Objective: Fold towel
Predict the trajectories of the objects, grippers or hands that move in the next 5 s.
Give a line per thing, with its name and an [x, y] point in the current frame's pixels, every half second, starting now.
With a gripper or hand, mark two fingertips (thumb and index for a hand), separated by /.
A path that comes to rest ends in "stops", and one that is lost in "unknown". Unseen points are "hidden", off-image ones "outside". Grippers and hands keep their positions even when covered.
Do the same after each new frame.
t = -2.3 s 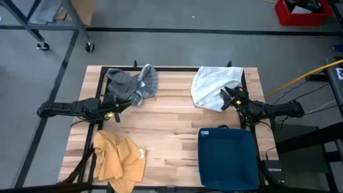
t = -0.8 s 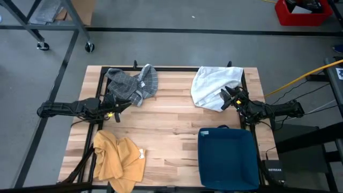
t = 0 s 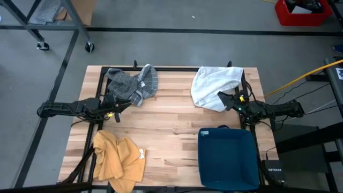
robot's right gripper: [217, 93]/[218, 92] [217, 94]/[218, 93] [221, 90]/[224, 87] [224, 85]/[228, 80] [218, 98]/[218, 93] [228, 97]/[228, 92] [238, 96]/[239, 91] [224, 92]/[227, 88] [227, 100]/[229, 96] [221, 94]/[223, 89] [221, 92]/[221, 92]

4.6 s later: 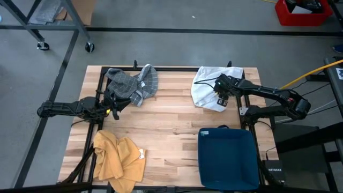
white checked towel: [215, 87] [215, 87] [212, 87] [210, 87] stops
robot's left gripper: [131, 100]/[132, 102] [131, 101]/[132, 103] [131, 101]/[132, 103] [131, 101]/[132, 103] [133, 100]/[133, 102] [144, 102]/[145, 104] [148, 101]/[149, 103] stops
robot's right gripper: [221, 94]/[223, 89] [221, 92]/[221, 91] [218, 91]/[218, 91] [206, 87]/[206, 87] [198, 80]/[198, 80] [199, 77]/[200, 76] [202, 85]/[205, 80] [219, 90]/[221, 84] [224, 95]/[226, 90] [224, 99]/[226, 93] [214, 92]/[216, 88]

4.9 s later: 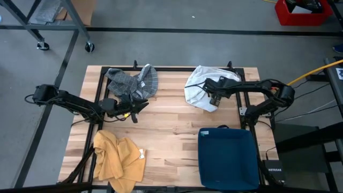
white checked towel: [209, 87] [206, 86] [204, 86] [204, 86] [204, 86] [202, 87] [198, 87] [191, 84] [185, 81] [181, 80] [179, 78]
robot's left gripper: [149, 101]/[149, 104] [149, 101]/[149, 104] [149, 102]/[149, 104] [149, 102]/[149, 104] [149, 102]/[149, 105] [149, 103]/[149, 105] [149, 103]/[149, 105] [149, 103]/[150, 106] [171, 108]/[171, 111] [183, 102]/[185, 106] [180, 94]/[183, 100]
robot's right gripper: [216, 93]/[218, 88] [213, 92]/[214, 91] [205, 87]/[205, 86] [216, 89]/[218, 85] [211, 90]/[215, 83] [209, 85]/[210, 83] [202, 83]/[202, 83] [188, 71]/[189, 71] [185, 68]/[185, 68] [184, 69]/[184, 69] [182, 65]/[182, 65]

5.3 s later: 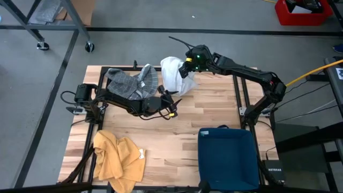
white checked towel: [177, 76] [174, 76] [173, 75] [174, 75] [172, 75] [169, 74] [169, 76] [173, 81] [174, 86] [172, 96] [171, 99]
robot's left gripper: [179, 92]/[182, 98] [177, 91]/[180, 97] [172, 88]/[177, 94] [168, 83]/[173, 88] [170, 90]/[175, 96] [167, 88]/[172, 92] [165, 89]/[167, 91] [168, 97]/[168, 97] [164, 91]/[164, 91] [158, 82]/[158, 82] [157, 81]/[157, 81]
robot's right gripper: [181, 65]/[181, 65] [177, 65]/[177, 65] [176, 65]/[176, 65] [174, 67]/[174, 67] [175, 65]/[175, 65] [171, 67]/[171, 67] [171, 68]/[171, 68] [175, 68]/[175, 68] [181, 71]/[181, 70] [184, 81]/[187, 77] [186, 91]/[189, 87]

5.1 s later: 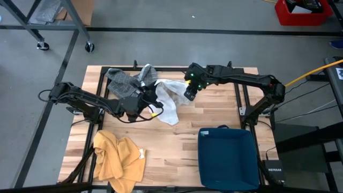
robot's left gripper: [157, 81]/[157, 81] [150, 75]/[150, 75] stops
robot's right gripper: [187, 92]/[190, 88] [191, 93]/[193, 88] [192, 99]/[194, 94] [192, 96]/[193, 91] [191, 97]/[193, 91] [191, 95]/[192, 89] [191, 92]/[191, 90] [191, 93]/[192, 87] [190, 96]/[190, 90] [187, 98]/[188, 92] [186, 95]/[186, 95]

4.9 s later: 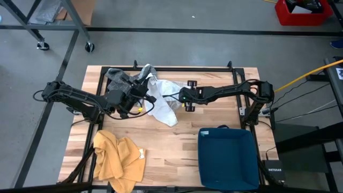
white checked towel: [167, 99] [167, 99] [169, 87] [169, 58] [176, 46] [181, 36] [183, 33] [184, 33] stops
hand on the left: outside outside outside outside outside [118, 190]/[103, 186] [122, 188]/[107, 180] [118, 186]/[103, 177] [115, 184]/[99, 175] outside outside
robot's left gripper: [149, 74]/[149, 74] [149, 72]/[149, 72] [140, 55]/[140, 55] [124, 17]/[124, 17] outside outside outside outside outside outside outside
robot's right gripper: [186, 95]/[186, 94] [191, 87]/[191, 87] [199, 56]/[199, 56] [219, 20]/[219, 20] [232, 4]/[232, 4] outside outside outside outside outside outside

